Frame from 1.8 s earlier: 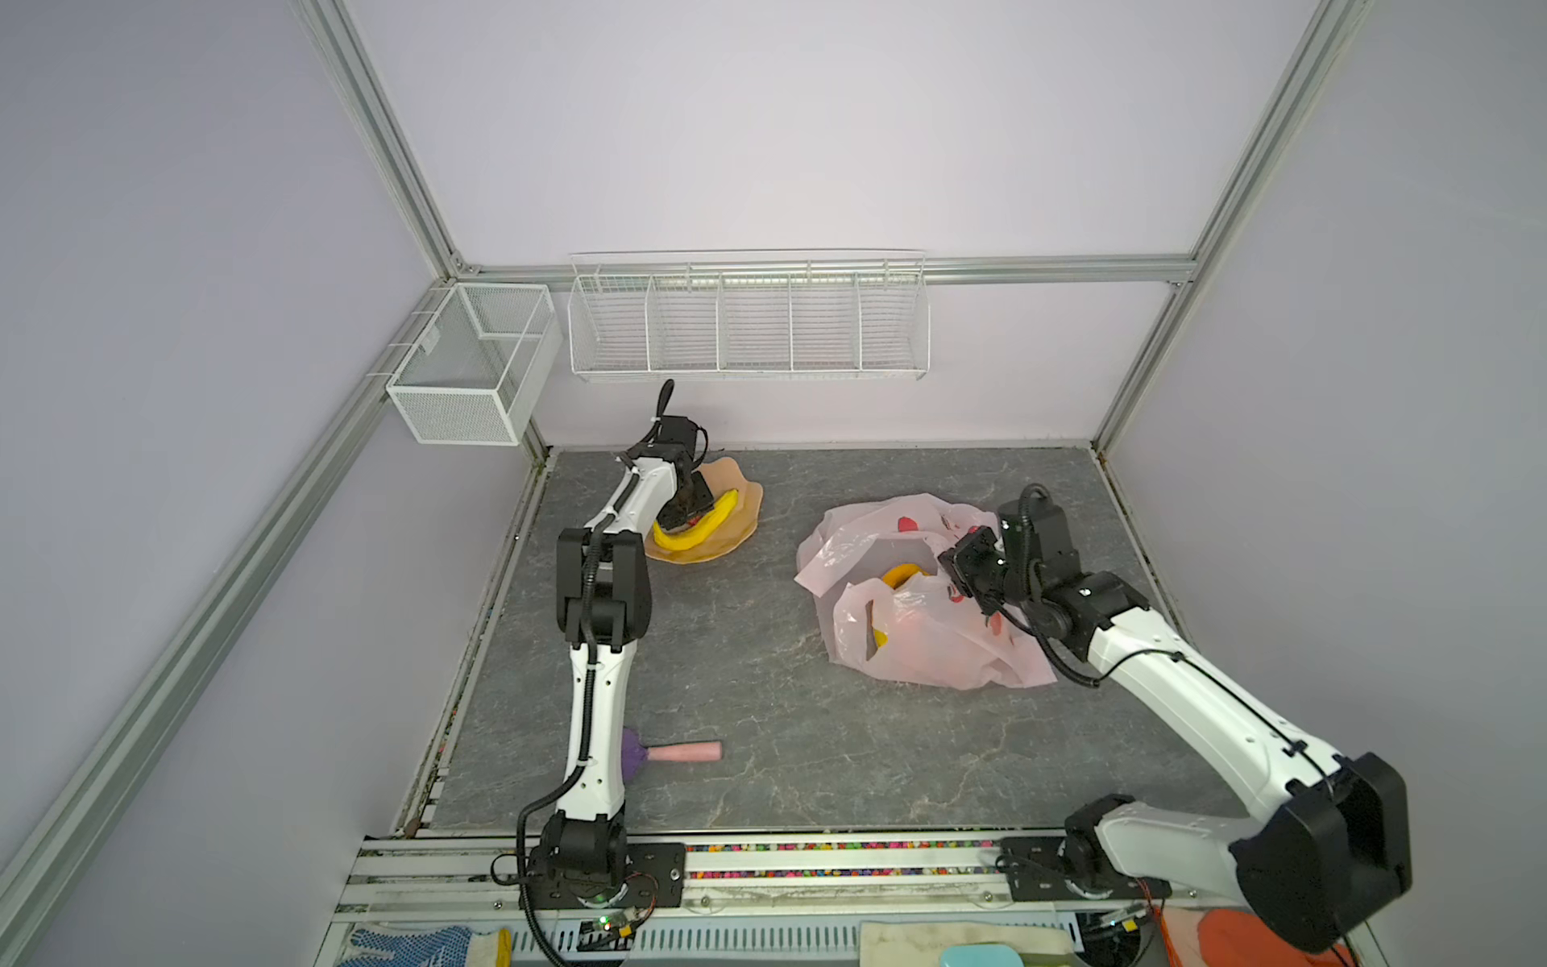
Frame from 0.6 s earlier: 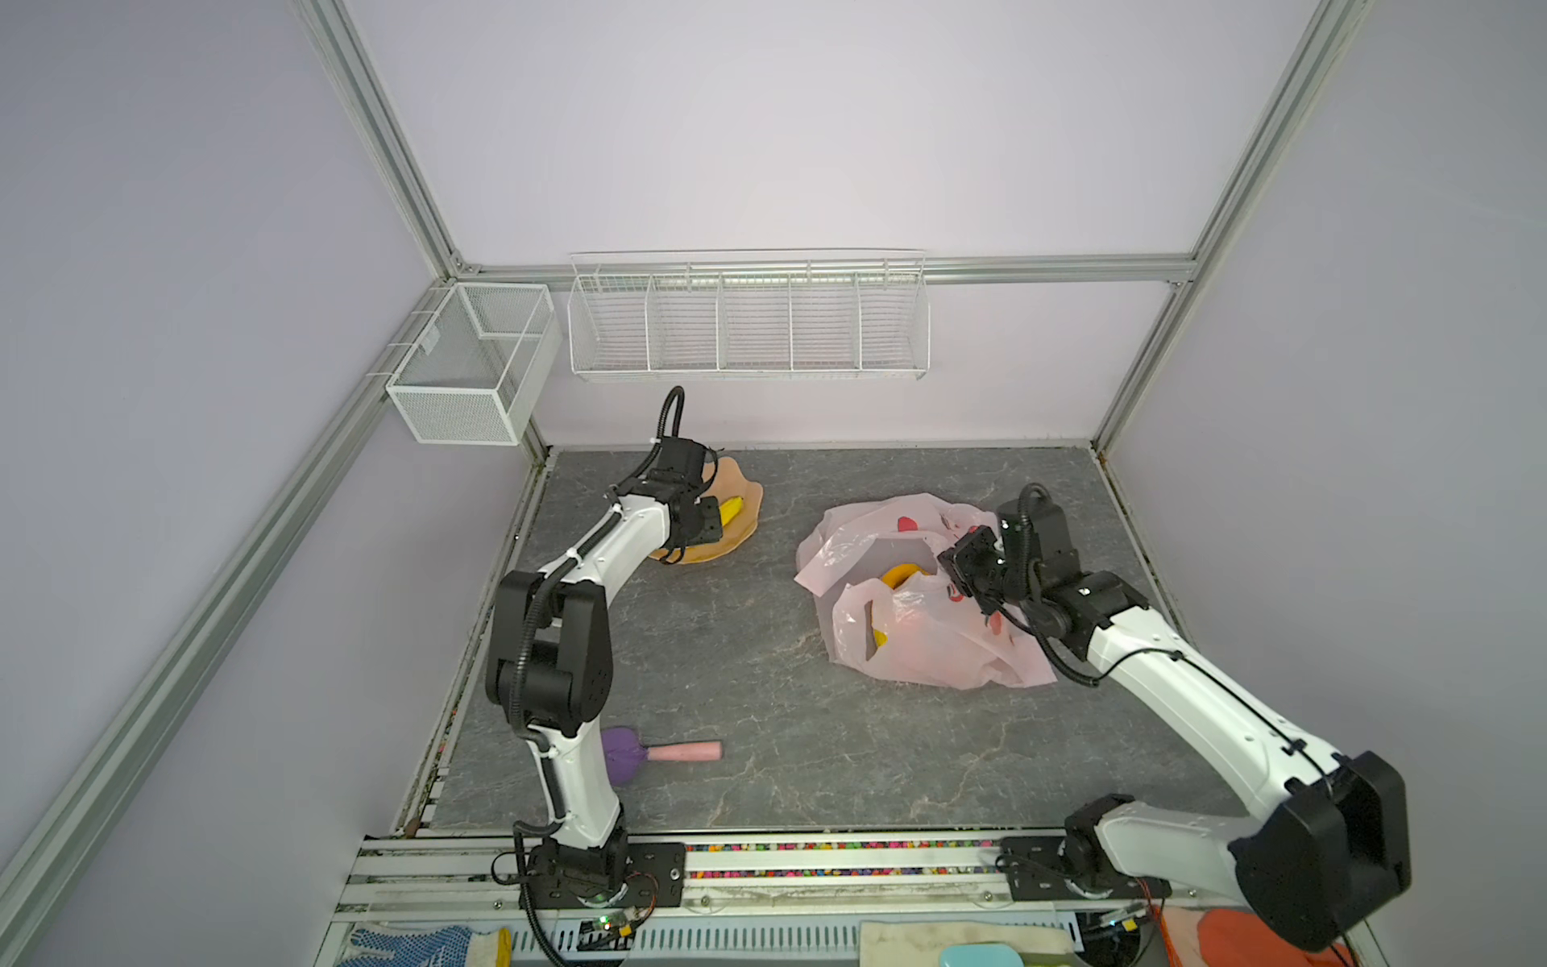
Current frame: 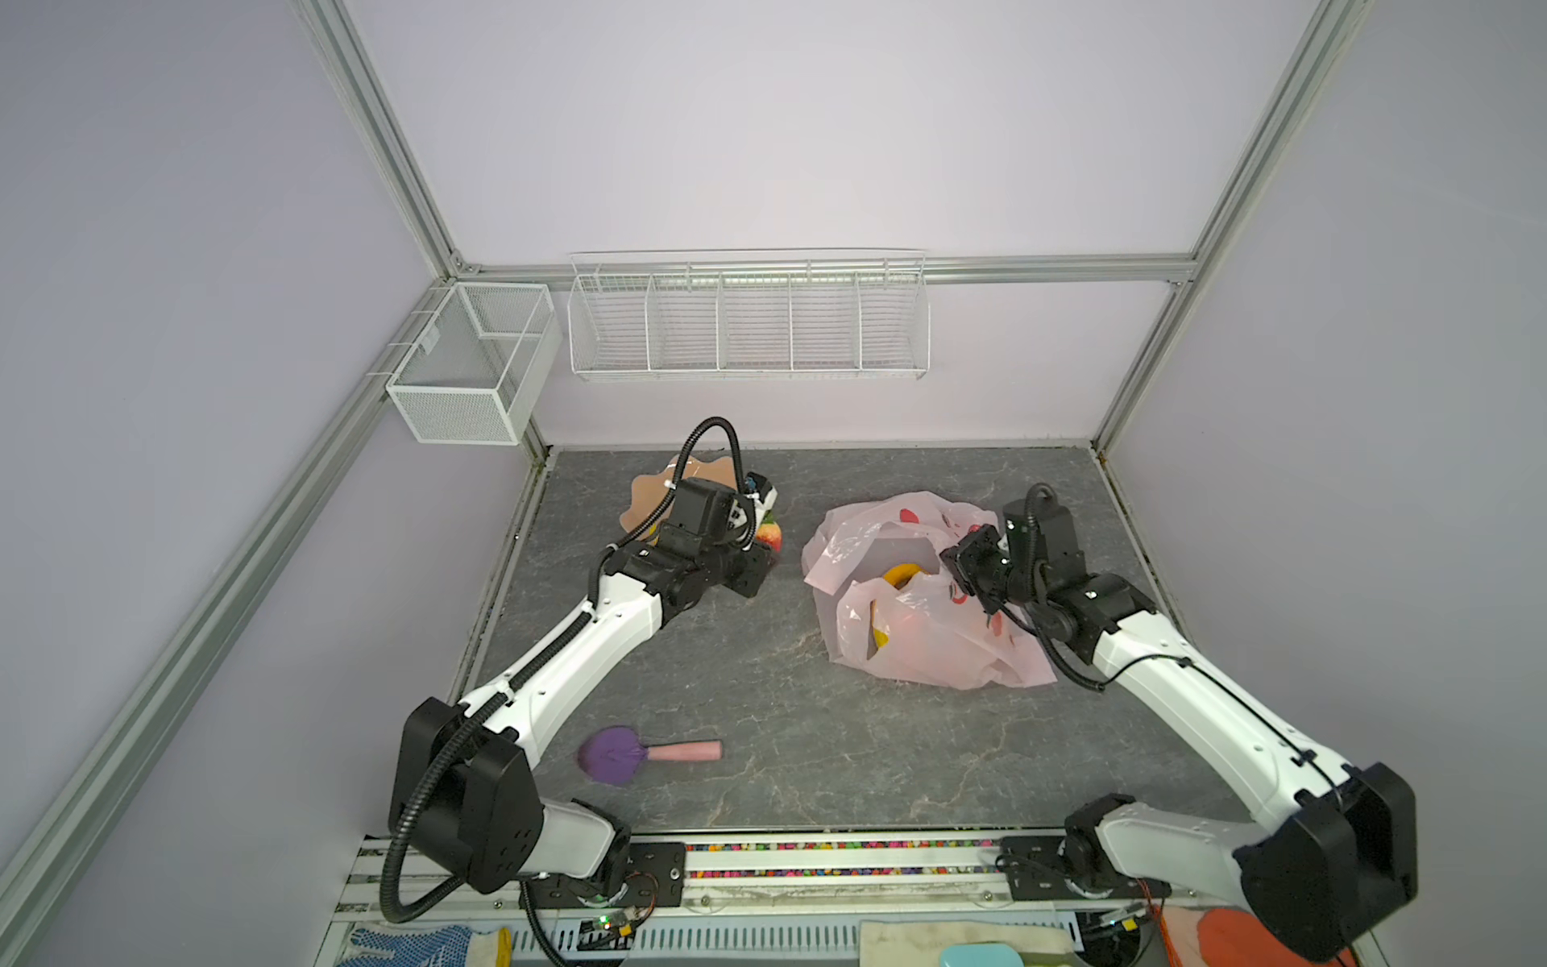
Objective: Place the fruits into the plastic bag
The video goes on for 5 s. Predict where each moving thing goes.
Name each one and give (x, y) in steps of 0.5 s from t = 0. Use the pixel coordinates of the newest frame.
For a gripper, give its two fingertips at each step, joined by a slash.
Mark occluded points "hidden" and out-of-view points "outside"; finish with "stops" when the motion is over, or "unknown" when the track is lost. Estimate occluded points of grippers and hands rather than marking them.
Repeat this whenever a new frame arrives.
red-orange fruit: (766, 534) (826, 575) (849, 565) (893, 558) (916, 558) hidden (921, 558) stops
left gripper: (764, 554)/(776, 537) (819, 594)/(836, 574) (844, 579)/(861, 560) (884, 574)/(903, 556) (912, 579)/(933, 561) (910, 574)/(930, 554) (892, 556)/(909, 534) (837, 555)/(854, 532) (755, 545)/(772, 520) (717, 538)/(737, 515) (703, 535)/(722, 515)

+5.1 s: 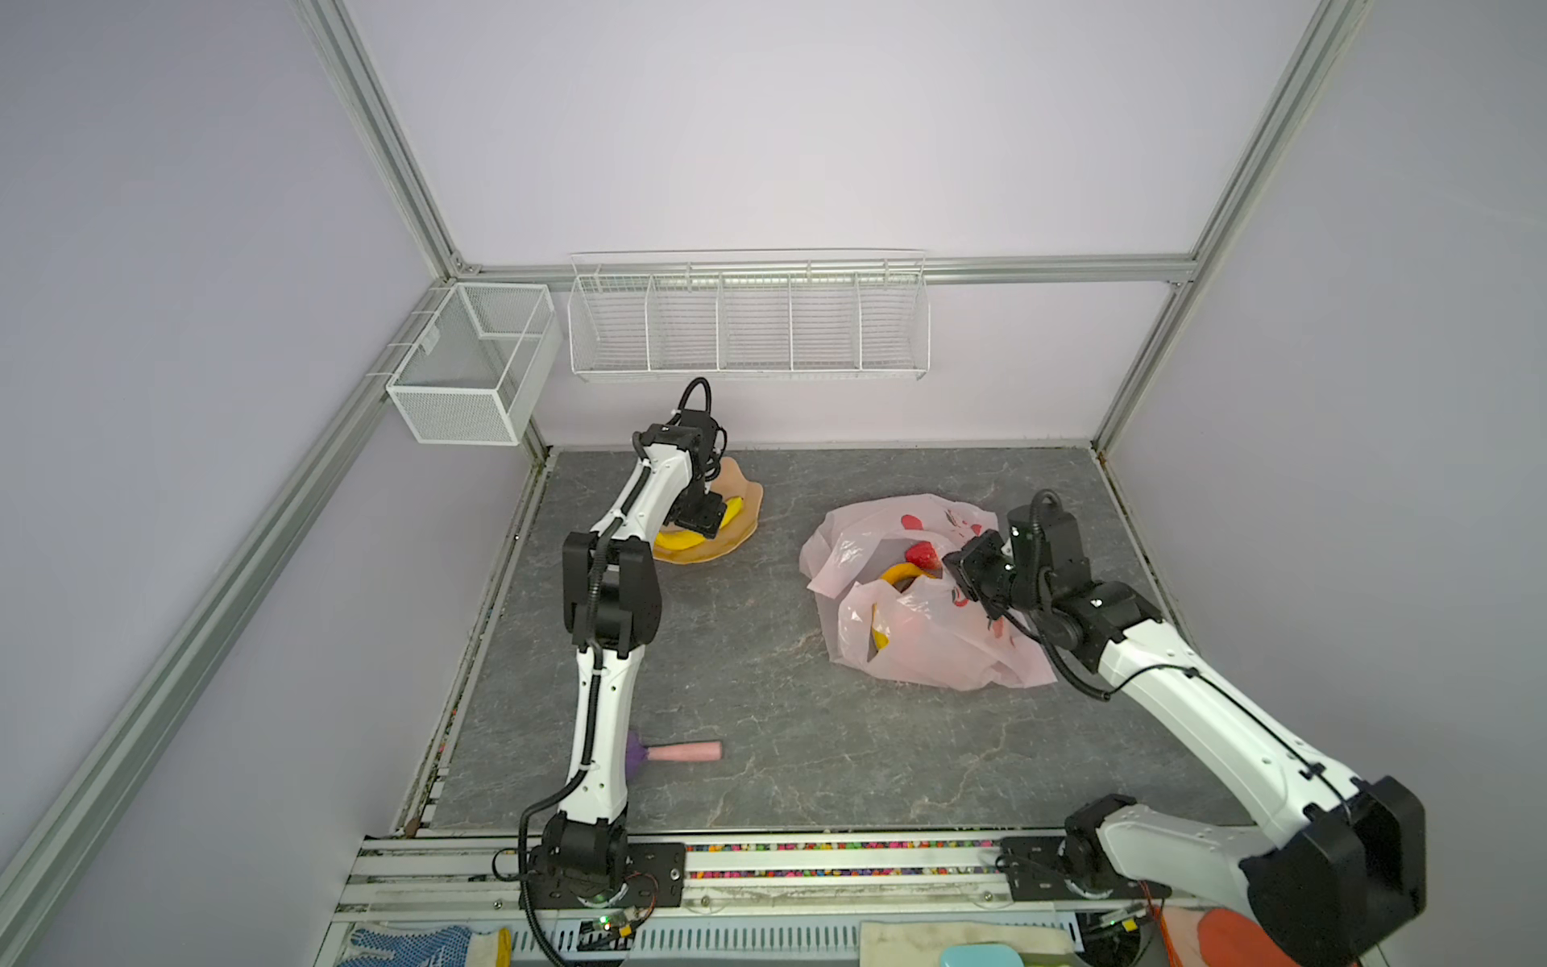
yellow banana: (696, 527) (694, 525) (691, 522) (689, 523) (686, 526) (686, 529) (684, 527) (689, 536) (739, 555) (811, 571) (861, 573)
left gripper: (701, 534)/(720, 515) (694, 534)/(715, 522) (688, 528)/(710, 526) (684, 524)/(707, 523) (682, 523)/(706, 524) (684, 532)/(708, 535) (681, 530)/(704, 532) (687, 540)/(707, 542) (732, 564)/(749, 569) (796, 585)/(810, 592) (845, 584)/(859, 592)

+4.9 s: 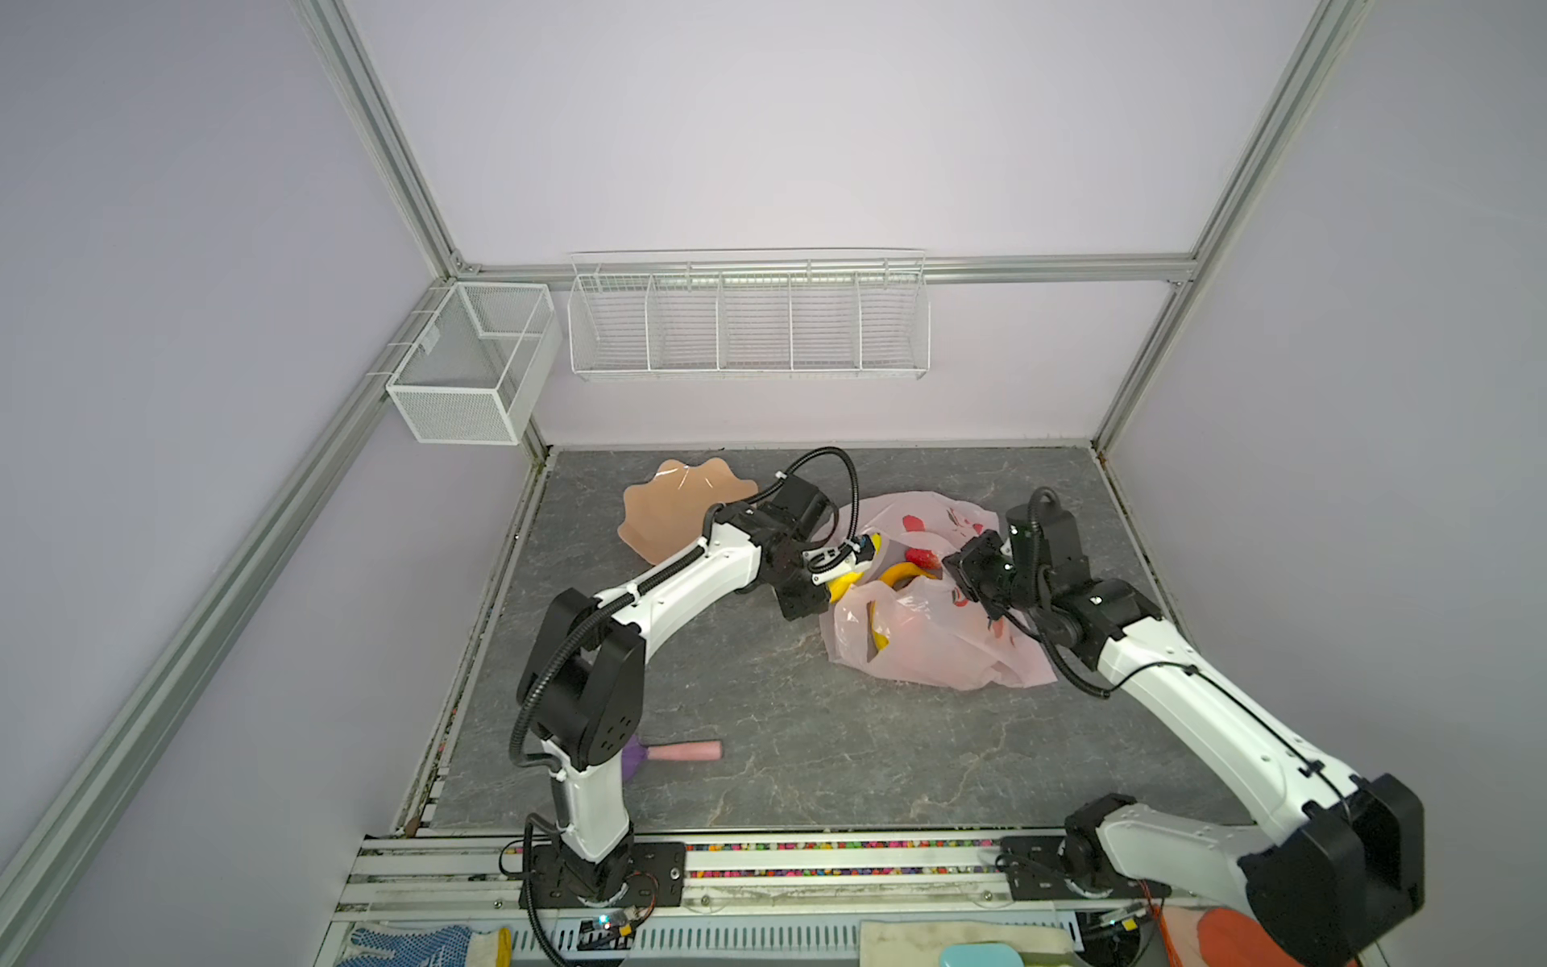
yellow banana: (853, 571) (892, 585) (898, 587) (897, 583) (877, 598) (874, 603) (877, 601) (884, 594) stops
left gripper: (836, 583)/(851, 590) (877, 590)/(890, 600) (896, 591)/(911, 587) (911, 592)/(931, 575) (903, 584)/(930, 565) (885, 579)/(909, 565) (874, 603)/(899, 590) (853, 622)/(879, 610) (841, 630)/(865, 620) stops
right gripper: (945, 558)/(950, 566) (945, 558)/(950, 566) (947, 558)/(951, 566) (948, 558)/(952, 566) (950, 559)/(955, 567) (950, 561)/(955, 568) (950, 561)/(955, 569) (950, 563)/(955, 570) (950, 563)/(955, 571) (950, 563)/(955, 571) (918, 539)/(928, 550)

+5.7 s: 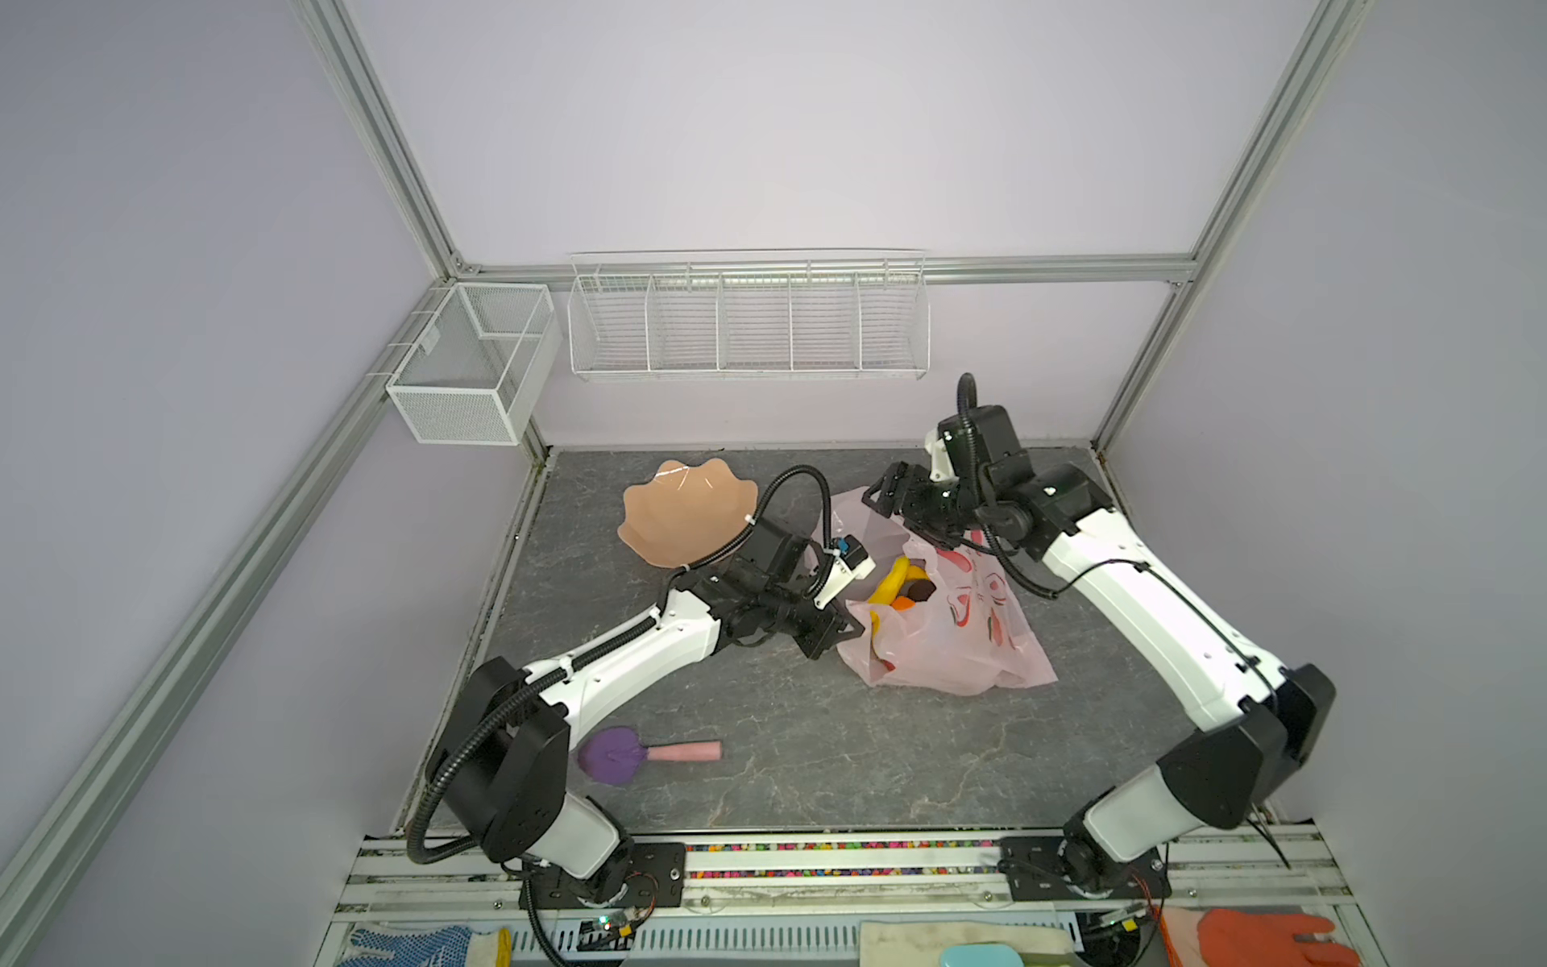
yellow banana: (890, 587) (885, 590) (882, 592) (878, 595) (870, 594) (858, 586) hidden hidden hidden hidden hidden
pink plastic bag: (935, 600) (931, 602) (928, 602) (927, 602) (923, 599) (916, 593) (846, 578) (772, 573) (761, 588) stops
orange-yellow fruit: (911, 580) (909, 583) (906, 585) (902, 590) (901, 584) (905, 564) hidden hidden (765, 661) stops
left gripper: (848, 638)/(861, 631) (846, 641)/(858, 633) (846, 641)/(858, 633) (851, 645)/(863, 638) (845, 630)/(856, 622) (823, 584)/(833, 577) (776, 513)/(786, 505) (744, 483)/(754, 475) (756, 541)/(766, 533) (760, 580)/(770, 573) (764, 591)/(774, 584)
right gripper: (863, 496)/(882, 515) (829, 510)/(853, 527) (824, 520)/(841, 537) (821, 530)/(835, 546) (834, 515)/(848, 533) (870, 460)/(888, 487) (909, 412)/(927, 451) (921, 393)/(940, 440) (850, 418)/(869, 454) (758, 451)/(773, 470) (743, 471)/(757, 486)

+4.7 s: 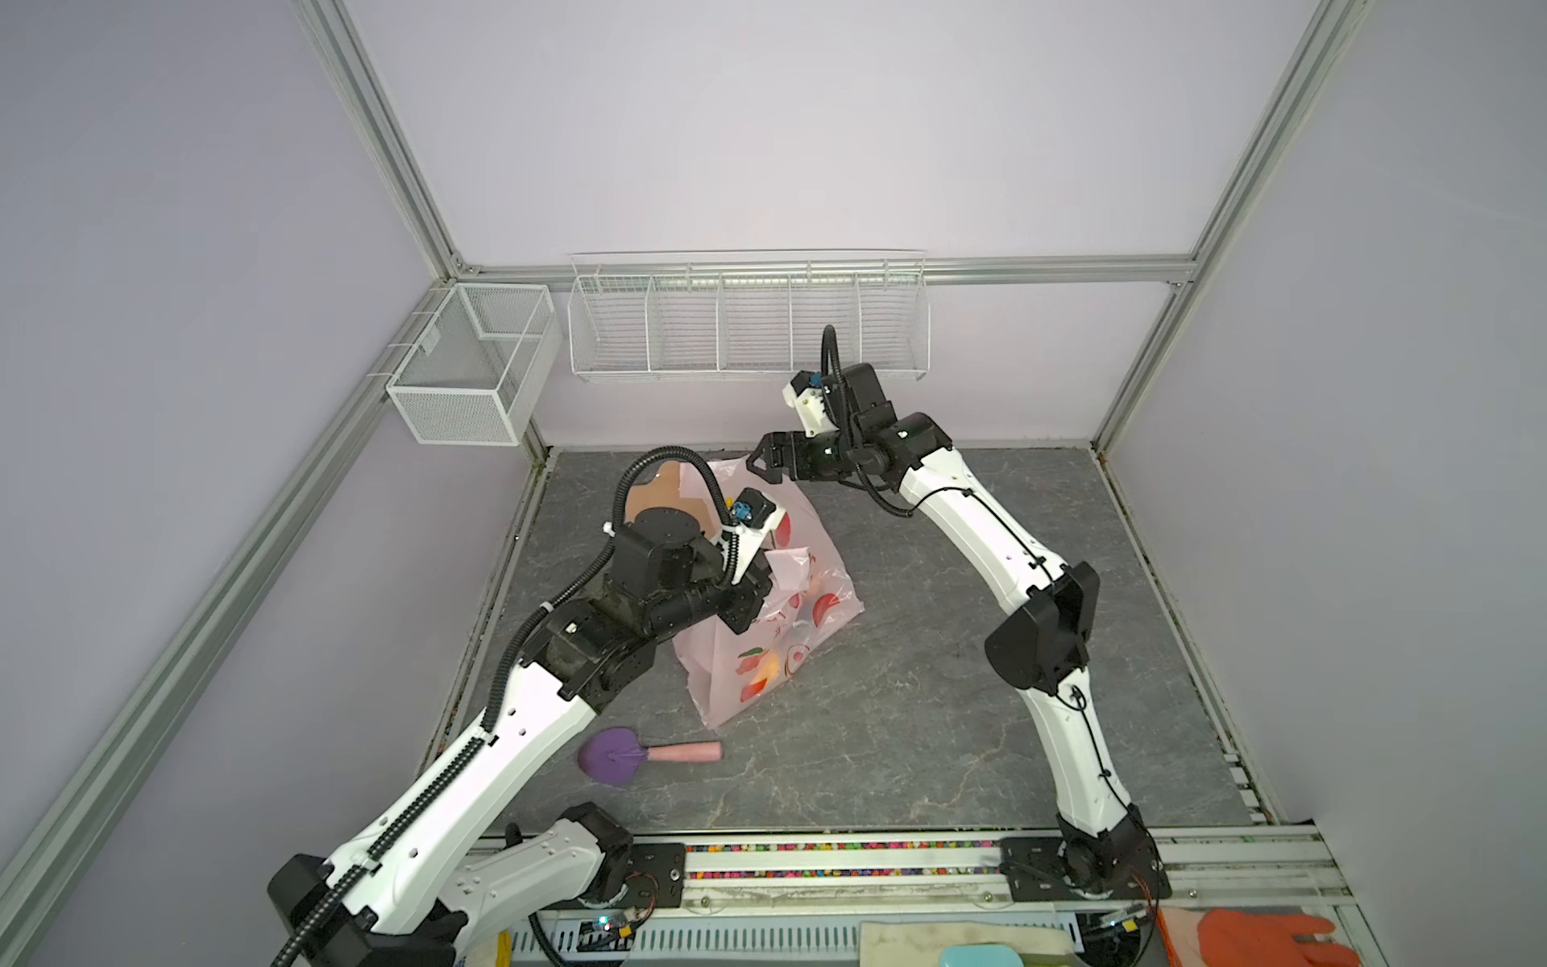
pink plastic bag: (764, 592) (766, 595) (773, 583) (830, 576) (869, 561) (851, 533) (842, 529) stops
left gripper: (761, 585)/(771, 578) (766, 595)/(776, 587) (745, 595)/(754, 587) (766, 519)/(776, 511) (773, 451)/(783, 441) (749, 447)/(760, 431) (737, 499)/(750, 454) (692, 578)/(698, 530) (664, 627)/(656, 588) (647, 627)/(631, 587) (660, 624)/(650, 587)
right gripper: (747, 459)/(764, 479) (740, 479)/(752, 491) (810, 454)/(817, 467) (906, 484)/(912, 493) (983, 509)/(987, 516) (966, 499)/(973, 511) (983, 472)/(994, 505) (1033, 501)/(1032, 536) (1022, 566)/(1015, 599) (1012, 585)/(1007, 619) (1011, 584)/(1007, 618)

